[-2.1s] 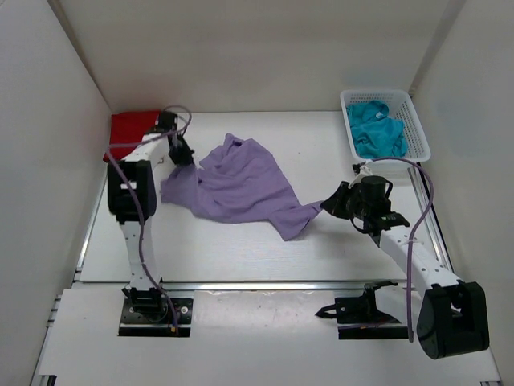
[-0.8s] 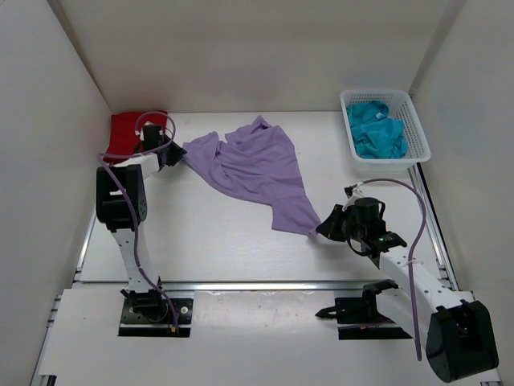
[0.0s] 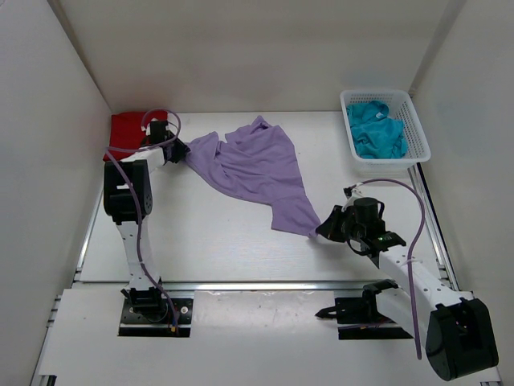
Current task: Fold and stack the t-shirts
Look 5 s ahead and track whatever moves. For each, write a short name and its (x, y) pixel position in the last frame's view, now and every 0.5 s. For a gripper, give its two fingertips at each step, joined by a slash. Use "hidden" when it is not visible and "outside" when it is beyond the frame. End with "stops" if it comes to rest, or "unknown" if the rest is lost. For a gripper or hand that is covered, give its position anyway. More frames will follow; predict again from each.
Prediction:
purple t-shirt: (258, 170) (258, 170) (264, 177) (270, 184) (280, 161) (295, 77) (264, 152) (264, 177) (271, 190) (271, 190) (271, 184)
robot's left gripper: (184, 154)/(188, 149) (184, 153)/(184, 153) (192, 114)/(192, 114) (128, 71)/(128, 71) (173, 121)/(173, 121) (132, 44)/(132, 44) (162, 180)/(162, 180) (160, 206)/(160, 206) (161, 203)/(161, 203) (167, 203)/(167, 203) (165, 198)/(165, 198)
robot's right gripper: (317, 230)/(317, 230) (318, 228)/(318, 228) (333, 165)/(333, 165) (397, 54)/(397, 54) (341, 88)/(341, 88) (395, 11)/(395, 11) (332, 203)/(332, 203) (323, 243)/(323, 243) (335, 259)/(335, 259) (339, 256)/(339, 256) (338, 216)/(338, 216)

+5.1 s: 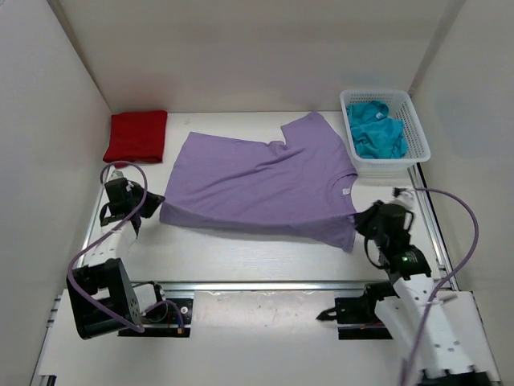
purple t-shirt: (271, 183) (270, 181) (269, 176) (269, 175) (269, 175) (269, 175) (262, 179) (258, 188) stops
robot's left gripper: (163, 197)/(163, 197) (166, 189)/(166, 189) (170, 177)/(170, 177) (166, 174)/(171, 166) (166, 215)/(170, 206) (168, 202)/(168, 202) (158, 214)/(158, 214) (150, 240)/(160, 221) (194, 201)/(195, 201) (240, 220)/(241, 220) (242, 233)/(243, 233)
robot's right gripper: (355, 216)/(355, 216) (336, 198)/(336, 198) (341, 171)/(341, 171) (341, 164)/(346, 166) (335, 213)/(337, 214) (345, 222)/(351, 228) (350, 222)/(350, 222) (348, 233)/(355, 238) (332, 218)/(332, 218) (304, 217)/(308, 218) (302, 218)/(305, 218)

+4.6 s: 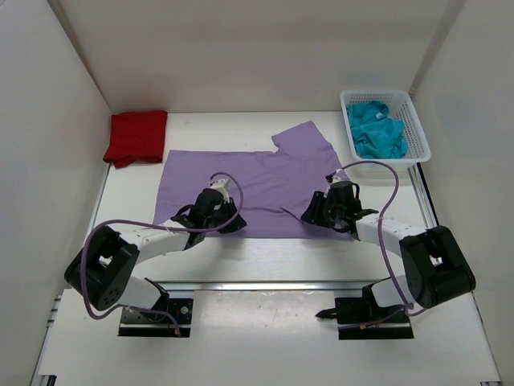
purple t-shirt: (258, 190) (258, 190) (258, 190) (258, 190) (258, 190) (258, 204) stops
robot's left gripper: (244, 223)/(245, 223) (241, 235)/(242, 235) (241, 236)/(241, 236) (237, 233)/(238, 232) (224, 229)/(225, 229) (223, 247)/(224, 247) (193, 171)/(194, 170) (167, 167)/(168, 166) (160, 166)/(169, 161) (164, 166)/(166, 165) (168, 166)/(168, 166)
robot's right gripper: (303, 218)/(308, 219) (301, 216)/(304, 217) (297, 202)/(297, 202) (286, 180)/(291, 181) (307, 230)/(307, 230) (313, 245)/(314, 245) (305, 211)/(305, 211) (295, 200)/(295, 200) (293, 196)/(293, 196) (299, 182)/(299, 182) (308, 136)/(314, 137)

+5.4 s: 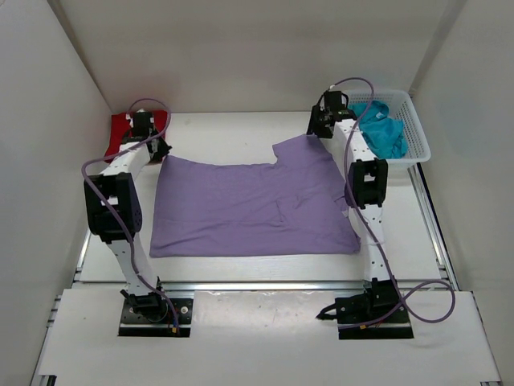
purple t-shirt: (257, 204) (258, 205) (258, 204) (258, 205) (255, 215) (255, 220) stops
robot's left gripper: (165, 153)/(165, 153) (169, 161)/(169, 161) (171, 160)/(171, 160) (167, 163)/(167, 163) (159, 177)/(159, 177) (152, 184)/(152, 184) (149, 199)/(152, 191) (203, 194)/(208, 191) (208, 212)/(212, 209) (207, 206)/(211, 204) (206, 203)/(210, 200)
robot's right gripper: (309, 132)/(317, 134) (311, 131)/(319, 134) (312, 132)/(312, 132) (320, 139)/(320, 139) (331, 184)/(331, 184) (347, 212)/(347, 212) (342, 229)/(346, 230) (306, 199)/(311, 200) (301, 203)/(303, 203) (298, 225)/(298, 225) (298, 232)/(300, 232)

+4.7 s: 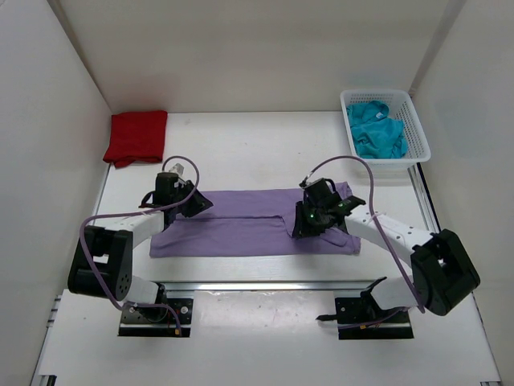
robot's left gripper: (208, 206)/(212, 203) (210, 203)/(213, 200) (272, 233)/(279, 232) (290, 237)/(298, 235) (287, 237)/(294, 236) (295, 238)/(295, 238) (288, 239)/(288, 239) (289, 243)/(294, 241) (290, 242)/(294, 240) (294, 240)/(294, 240) (286, 243)/(286, 243)
robot's right gripper: (293, 236)/(295, 236) (312, 220)/(313, 220) (310, 237)/(312, 237) (320, 235)/(322, 235) (323, 232)/(325, 233) (326, 231)/(328, 232) (328, 239)/(331, 239) stops

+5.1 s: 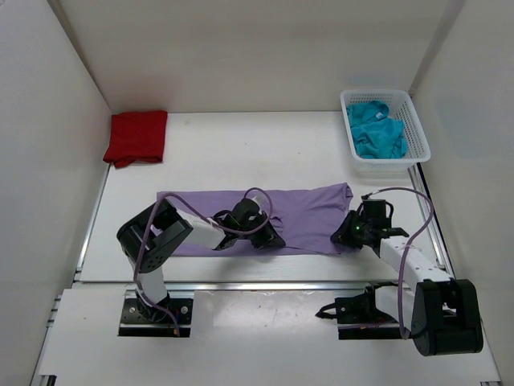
purple t-shirt: (255, 222) (255, 222) (242, 205) (234, 190) (234, 190) (234, 190) (234, 190) (241, 194) (255, 204) (255, 204) (251, 203)
robot's left gripper: (284, 244)/(285, 243) (274, 240)/(280, 239) (238, 221)/(244, 219) (215, 233)/(222, 231) (212, 230)/(218, 228) (213, 217)/(220, 216) (214, 205)/(221, 204) (216, 209)/(223, 207) (222, 227)/(230, 226) (222, 234)/(230, 232) (217, 233)/(225, 232)
robot's right gripper: (333, 237)/(334, 238) (325, 224)/(326, 224) (293, 167)/(293, 168) (270, 98)/(280, 99) (238, 172)/(239, 172) (253, 223)/(260, 222) (228, 233)/(233, 234) (248, 228)/(248, 228) (301, 194)/(310, 198) (314, 166)/(314, 166) (293, 124)/(295, 125)

